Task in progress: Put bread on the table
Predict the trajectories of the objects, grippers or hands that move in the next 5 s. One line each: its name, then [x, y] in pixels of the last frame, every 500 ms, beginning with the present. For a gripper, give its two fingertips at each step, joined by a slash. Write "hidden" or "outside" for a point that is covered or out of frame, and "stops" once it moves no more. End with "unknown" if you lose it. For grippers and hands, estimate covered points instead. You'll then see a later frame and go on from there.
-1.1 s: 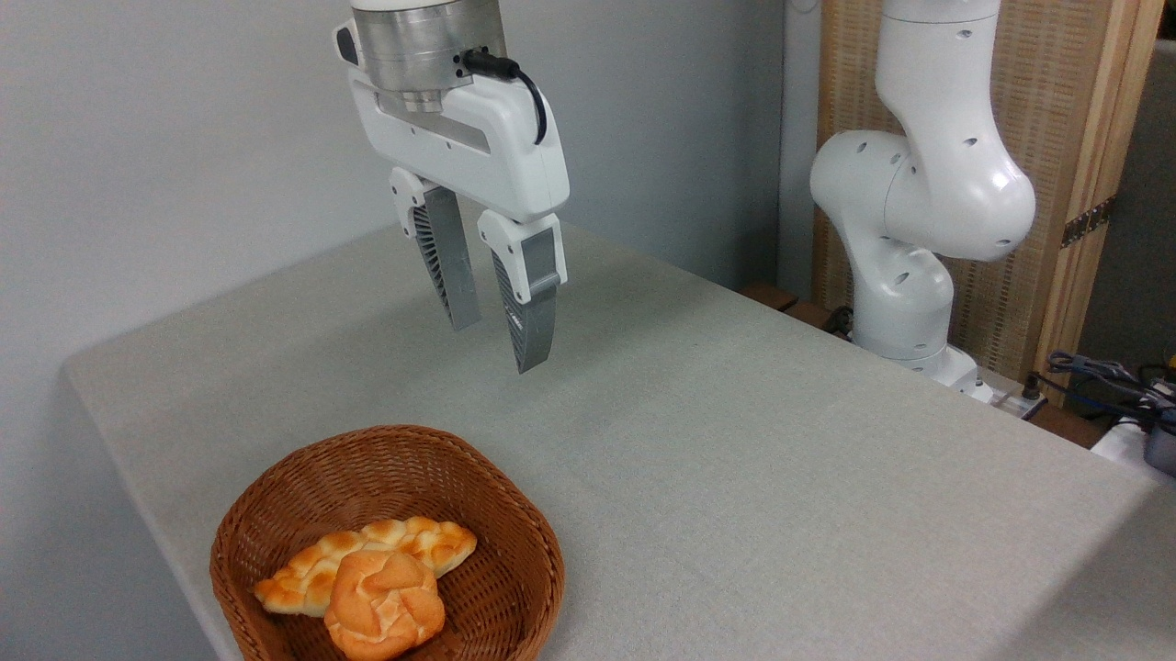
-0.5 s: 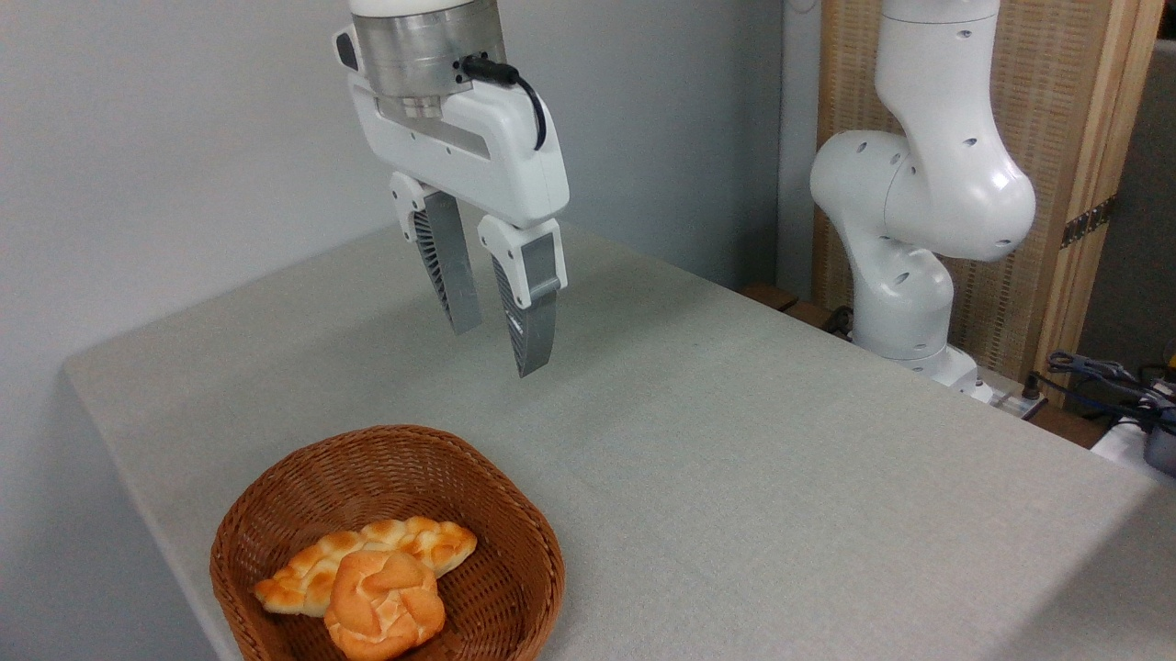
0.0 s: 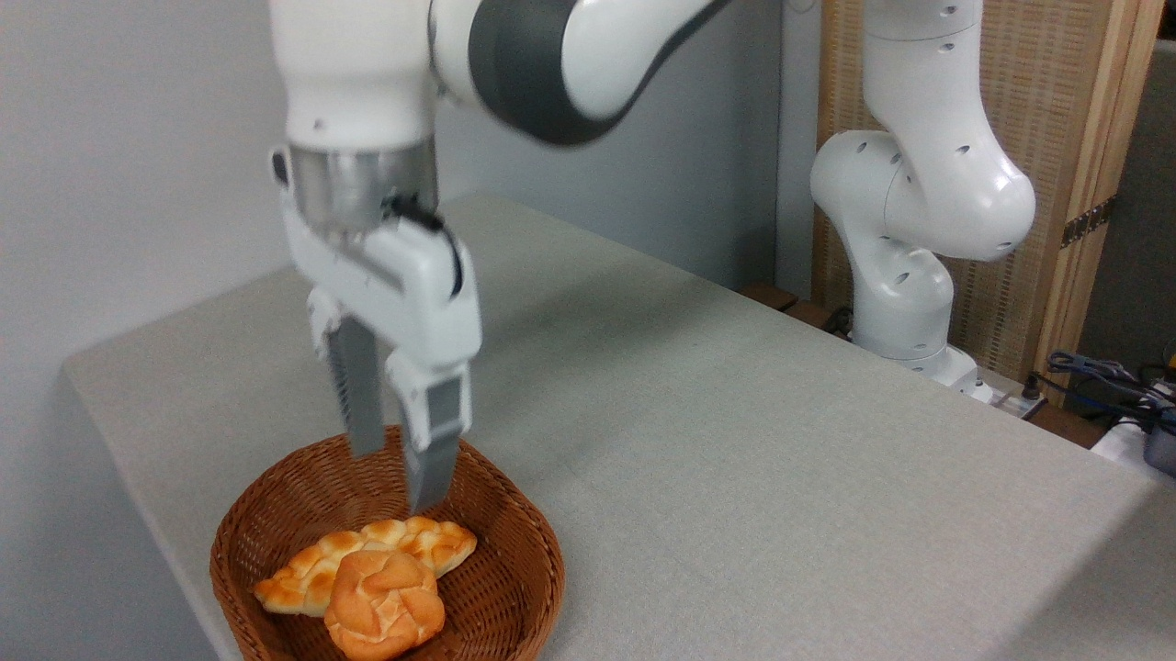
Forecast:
round knotted bread roll: [384, 604] [384, 604] [383, 605] [383, 605] [382, 606] [430, 521] [481, 448] [541, 423] [582, 409] [595, 411] [605, 413]
robot gripper: [367, 454]/[426, 510] [340, 540]/[389, 608] [350, 554]/[391, 610] [361, 568]/[393, 611] [371, 582]/[395, 613] [420, 493]/[441, 518] [472, 419]/[489, 438] [534, 402]/[548, 417] [549, 374]/[569, 393] [492, 332]/[535, 365] [445, 298]/[506, 344]

